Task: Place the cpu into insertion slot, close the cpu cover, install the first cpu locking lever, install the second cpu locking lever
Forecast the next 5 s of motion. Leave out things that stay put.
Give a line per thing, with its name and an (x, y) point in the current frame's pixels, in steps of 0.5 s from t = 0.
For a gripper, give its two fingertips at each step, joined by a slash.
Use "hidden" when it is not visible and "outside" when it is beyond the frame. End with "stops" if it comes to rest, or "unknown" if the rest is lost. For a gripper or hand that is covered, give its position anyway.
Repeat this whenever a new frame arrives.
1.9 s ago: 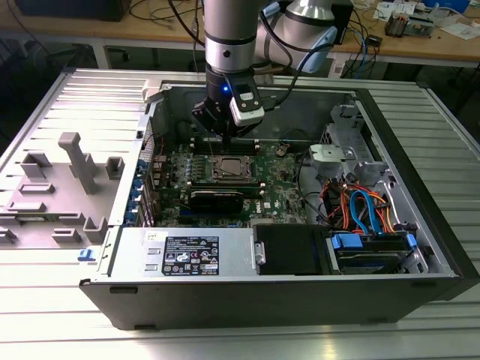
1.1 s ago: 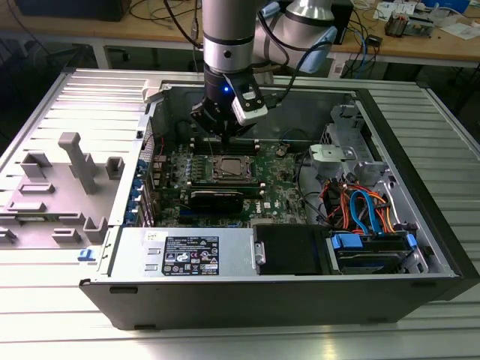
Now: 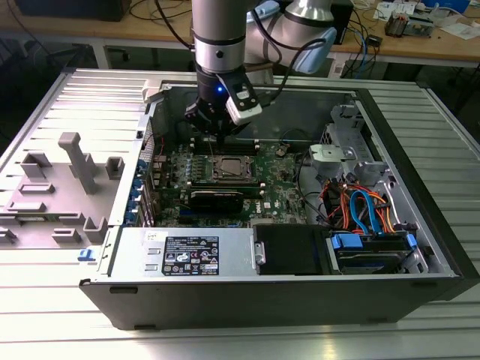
gripper: (221, 147)/(221, 147) (221, 147)/(220, 147) (215, 147)/(215, 147) (210, 147)/(210, 147) (206, 147)/(206, 147) (202, 147)/(202, 147) (202, 144)/(202, 144) (202, 141)/(202, 141) stops

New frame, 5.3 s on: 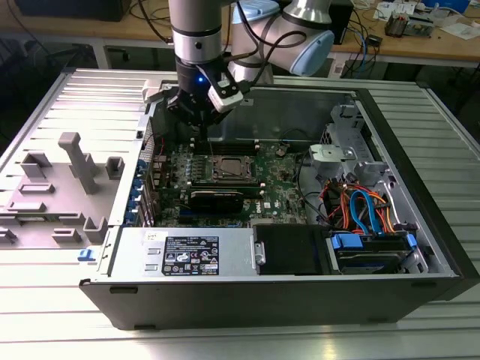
metal cpu locking lever: (211, 147) (212, 147) (219, 148) (227, 148) stops
gripper: (204, 138)/(204, 138) (208, 137)/(208, 137) (216, 138)/(216, 138) (217, 138)/(217, 138) (217, 138)/(217, 138) (217, 138)/(217, 138) (220, 139)/(220, 139) (224, 140)/(224, 140) (225, 142)/(225, 142) stops

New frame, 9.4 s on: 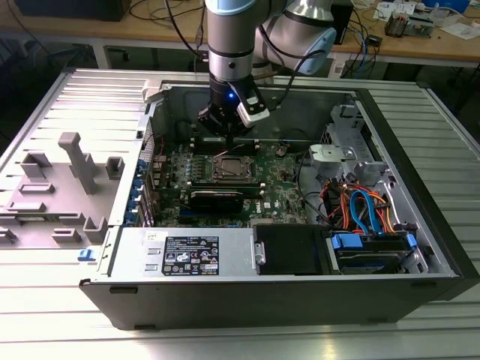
gripper: (229, 148)/(229, 148) (231, 148)/(231, 148) (234, 149)/(233, 149) (236, 150)/(236, 150) (238, 150)/(238, 150) stops

